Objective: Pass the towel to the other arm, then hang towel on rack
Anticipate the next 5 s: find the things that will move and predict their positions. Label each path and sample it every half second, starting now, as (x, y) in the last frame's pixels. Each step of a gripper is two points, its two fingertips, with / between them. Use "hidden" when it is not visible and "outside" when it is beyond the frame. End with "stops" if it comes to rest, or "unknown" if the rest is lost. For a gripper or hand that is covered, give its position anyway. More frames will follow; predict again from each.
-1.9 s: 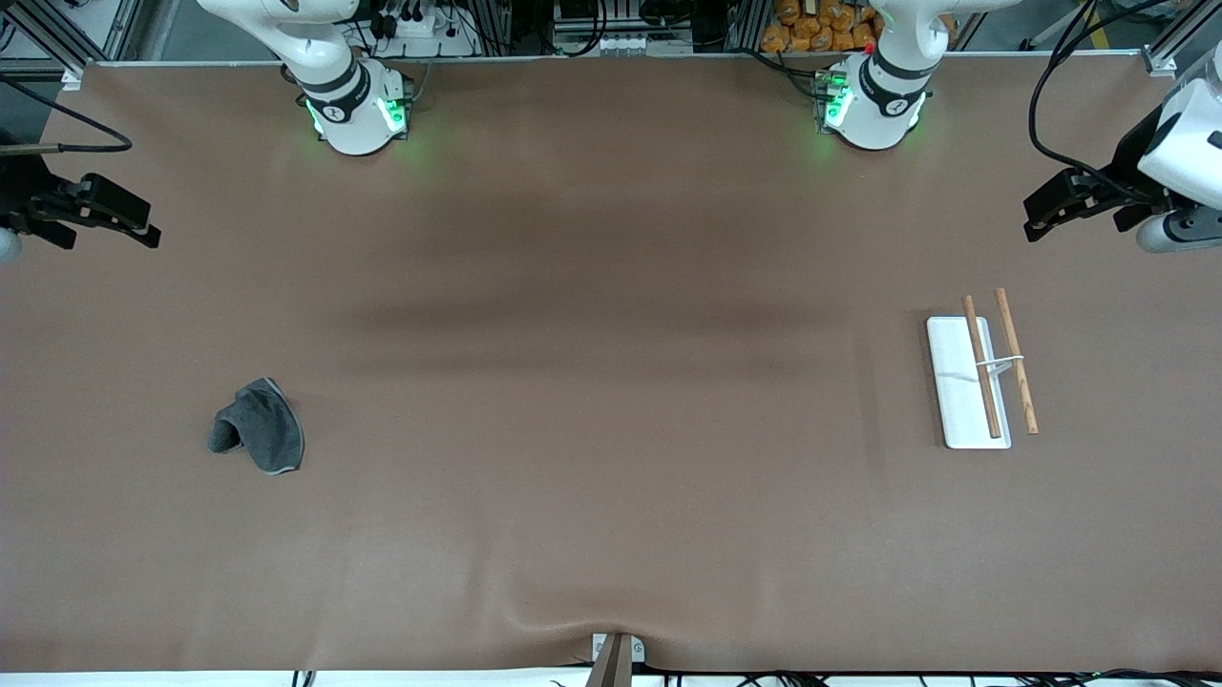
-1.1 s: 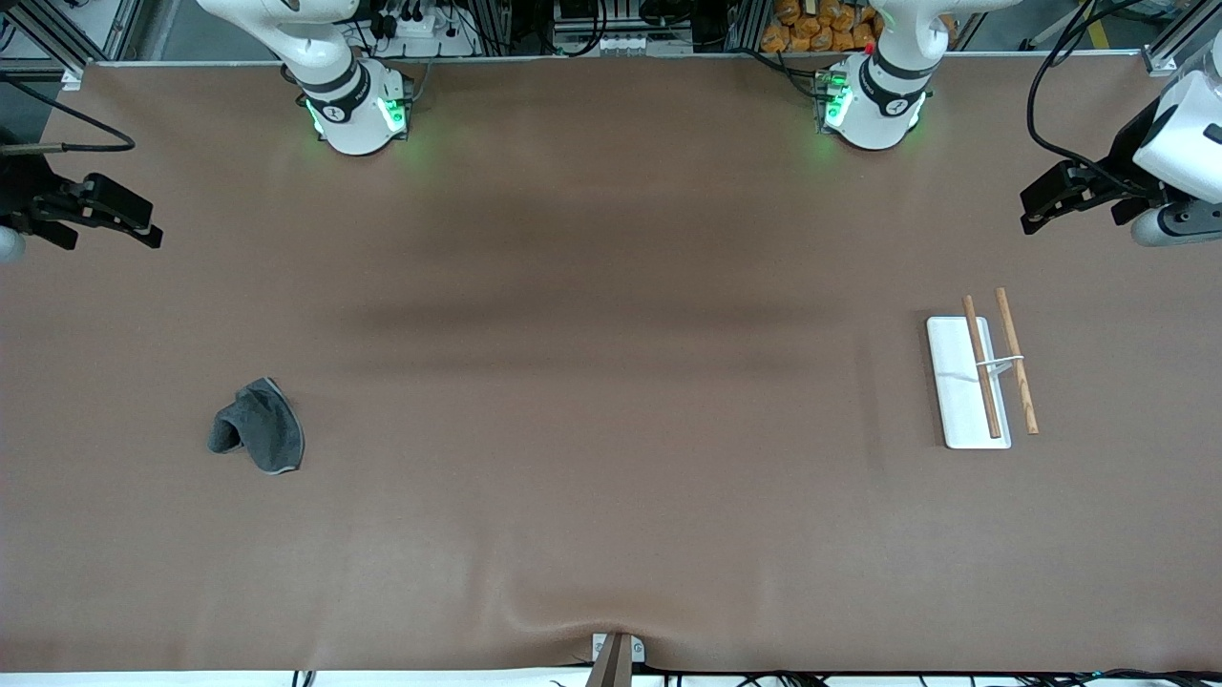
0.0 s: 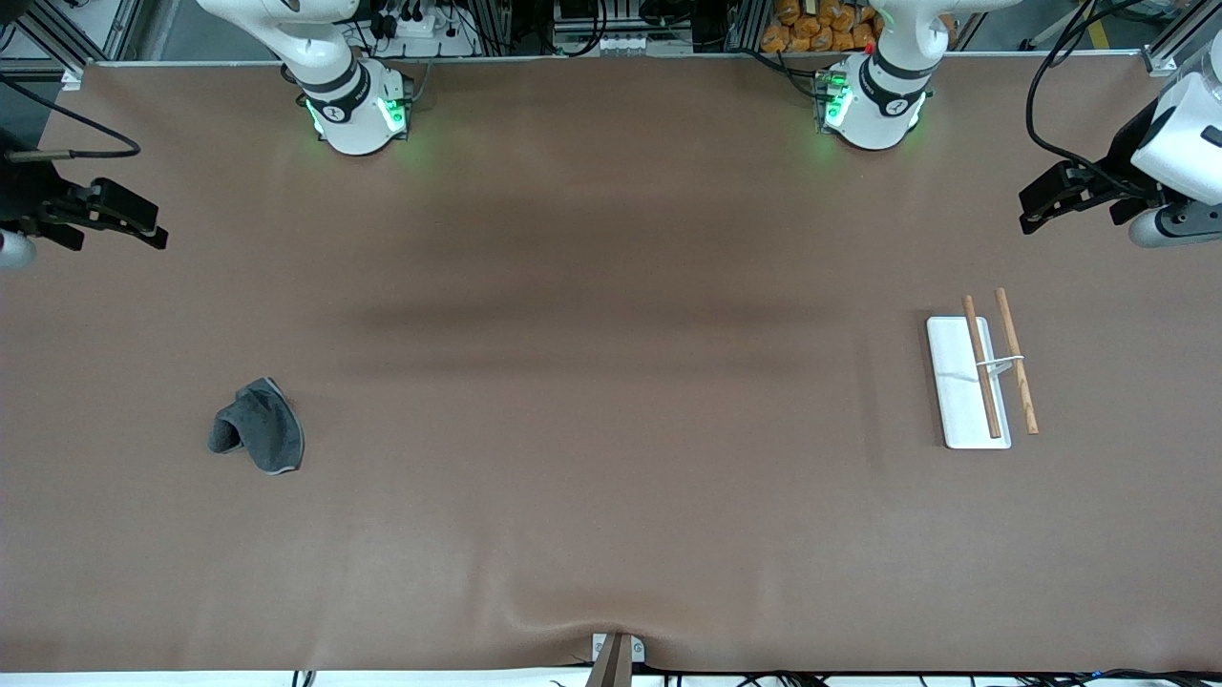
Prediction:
gray and purple towel: (260, 426) (260, 426) (260, 426) (260, 426) (260, 426) (260, 426) (260, 425) (268, 413) (332, 383) (482, 343) (595, 300)
robot's left gripper: (1027, 227)/(1109, 218) (1026, 228)/(1108, 218) (1024, 229)/(1105, 220) (1023, 229)/(1105, 220) (1023, 229)/(1105, 220) (1023, 229)/(1105, 220) (1023, 229)/(1105, 220) (1023, 229)/(1104, 220) (1022, 229)/(1103, 220) (1020, 231)/(1101, 222) (967, 255)/(1042, 249)
robot's right gripper: (83, 242)/(161, 241) (116, 295)/(186, 296) (111, 360)/(173, 368) (133, 378)/(185, 394) (183, 393)/(223, 412) (202, 400)/(239, 419) (231, 409)/(239, 413) (227, 406)/(229, 407) (288, 367)/(290, 368) (458, 315)/(460, 316) (610, 251)/(613, 251)

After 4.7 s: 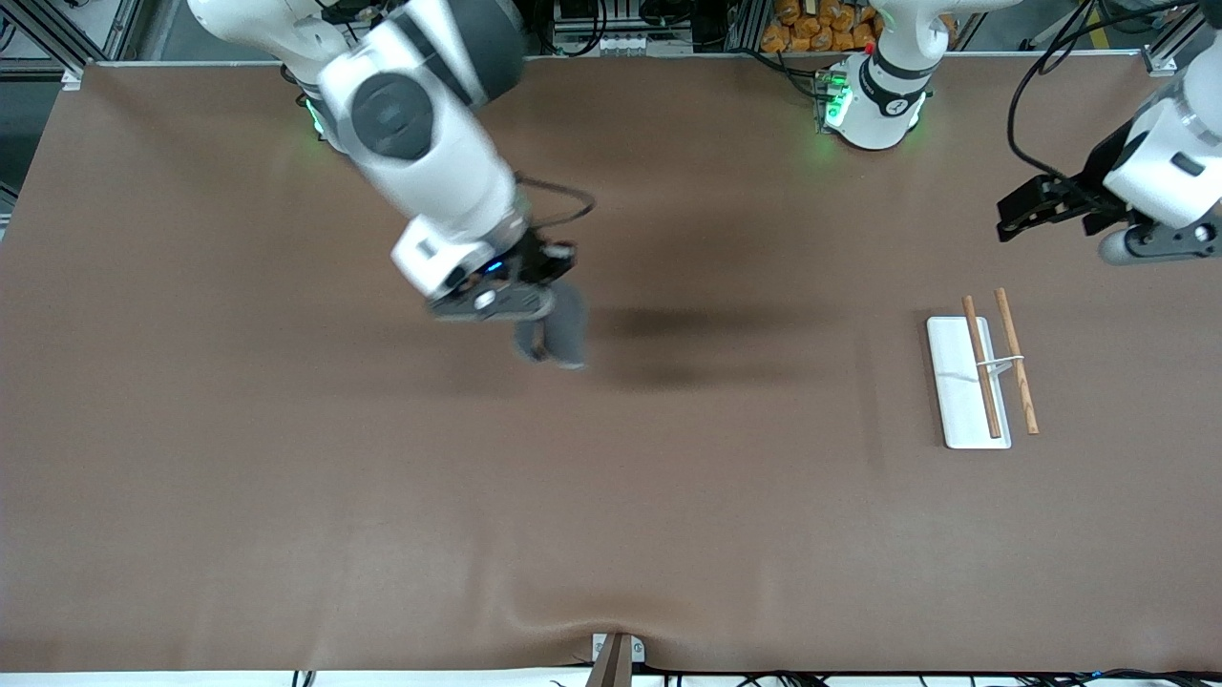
gray and purple towel: (552, 324) (633, 279) (684, 253) (695, 255) (695, 254) (695, 254) (696, 254) (697, 255) (699, 256) (751, 353) (741, 331)
robot's left gripper: (1004, 235)/(1083, 228) (927, 282)/(998, 274) (832, 322)/(892, 319) (770, 318)/(822, 303) (704, 299)/(752, 270) (705, 309)/(739, 281) (713, 306)/(728, 290) (722, 302)/(723, 301) (730, 310)/(731, 309) (746, 316)/(747, 315) (774, 316)/(774, 315)
robot's right gripper: (537, 284)/(539, 284) (653, 229)/(656, 229) (686, 202)/(688, 201) (690, 214)/(692, 213) (691, 214)/(693, 214) (691, 215)/(693, 215) (691, 216)/(693, 215) (691, 216)/(693, 215) (691, 216)/(693, 215) (679, 221)/(706, 209) (649, 235)/(710, 212)

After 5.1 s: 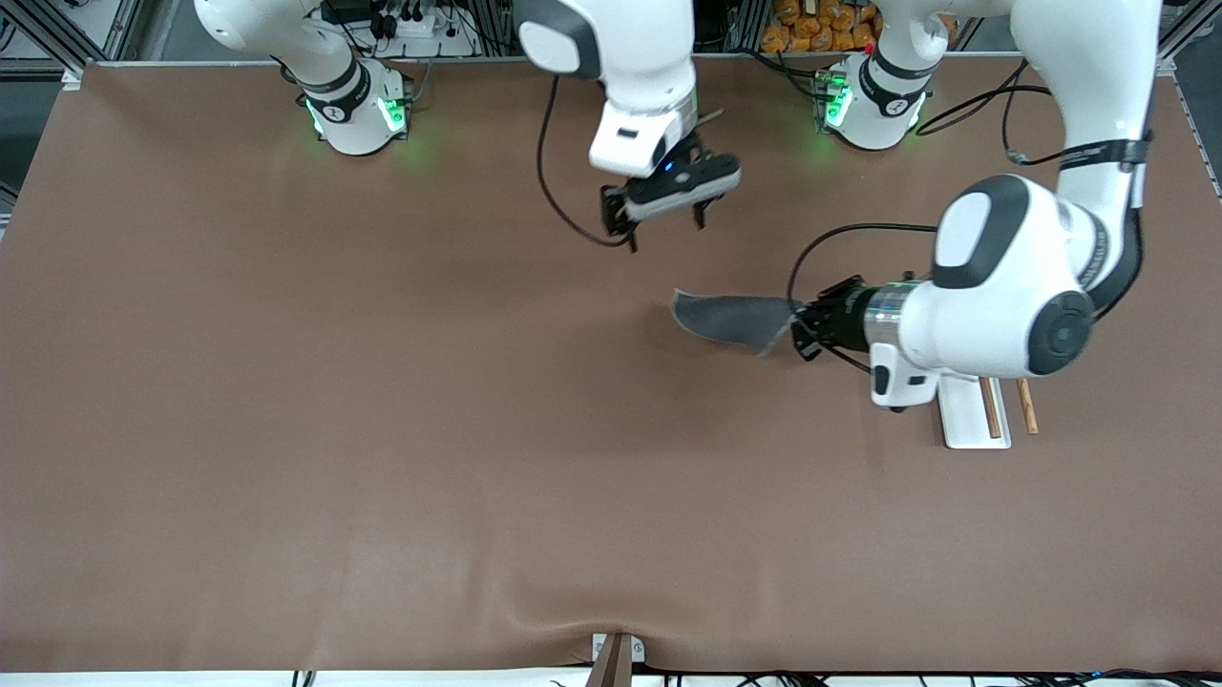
gray and purple towel: (735, 321) (818, 340) (855, 335) (915, 342) (955, 345) (974, 347) (984, 345) (991, 346) (995, 347) (992, 348) (984, 348)
robot's left gripper: (788, 315)/(789, 314) (846, 310)/(847, 309) (893, 309)/(894, 309) (955, 318)/(956, 317) (1003, 322)/(1004, 321) (1039, 329)/(1040, 329) (1058, 330)/(1059, 330) (1077, 333)/(1077, 333) (1087, 342)/(1088, 342) (1088, 347)/(1091, 347) (1090, 347)/(1098, 348)
robot's right gripper: (636, 245)/(697, 224) (546, 301)/(610, 283) (431, 341)/(500, 320) (285, 333)/(358, 316) (161, 306)/(237, 296) (73, 246)/(152, 244) (48, 218)/(129, 217) (38, 202)/(118, 208) (22, 211)/(105, 215) stops

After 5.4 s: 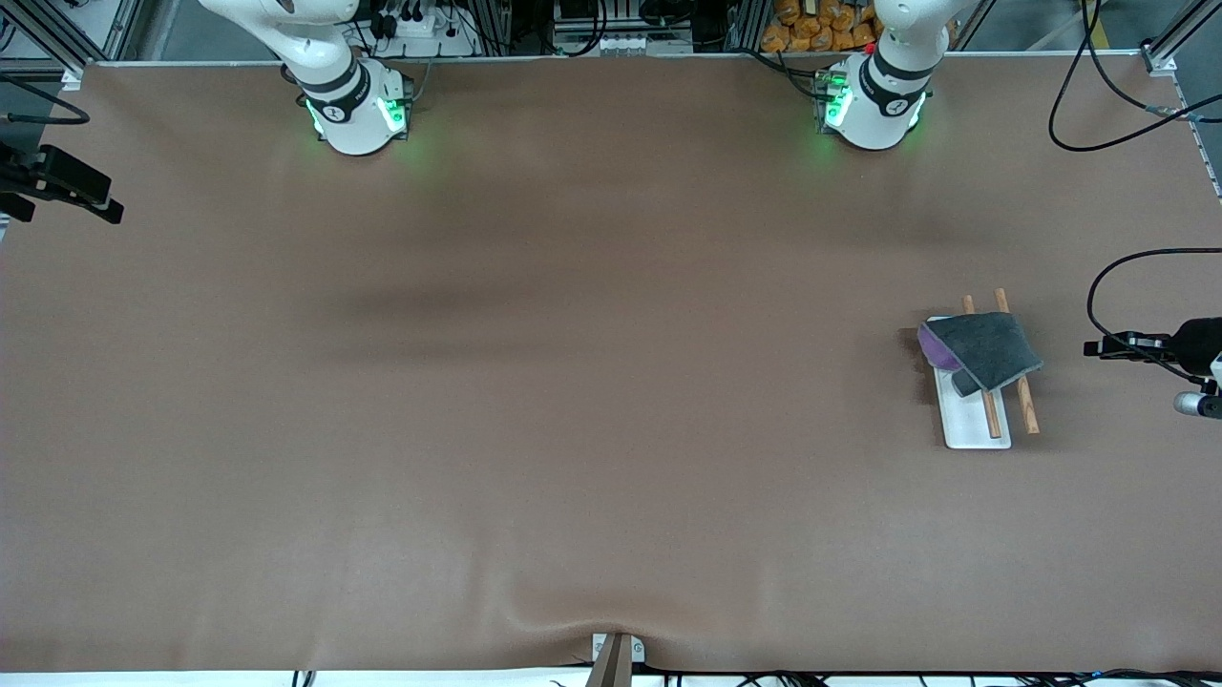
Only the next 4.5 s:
robot's left gripper: (1087, 350)/(1102, 352) (1089, 355)/(1121, 361) (1103, 332)/(1152, 341) (1062, 294)/(1122, 290) (1072, 287)/(1154, 286) (1087, 282)/(1173, 283) (1074, 276)/(1158, 279) (1045, 257)/(1126, 259) (1038, 237)/(1117, 237) (1048, 234)/(1128, 230)

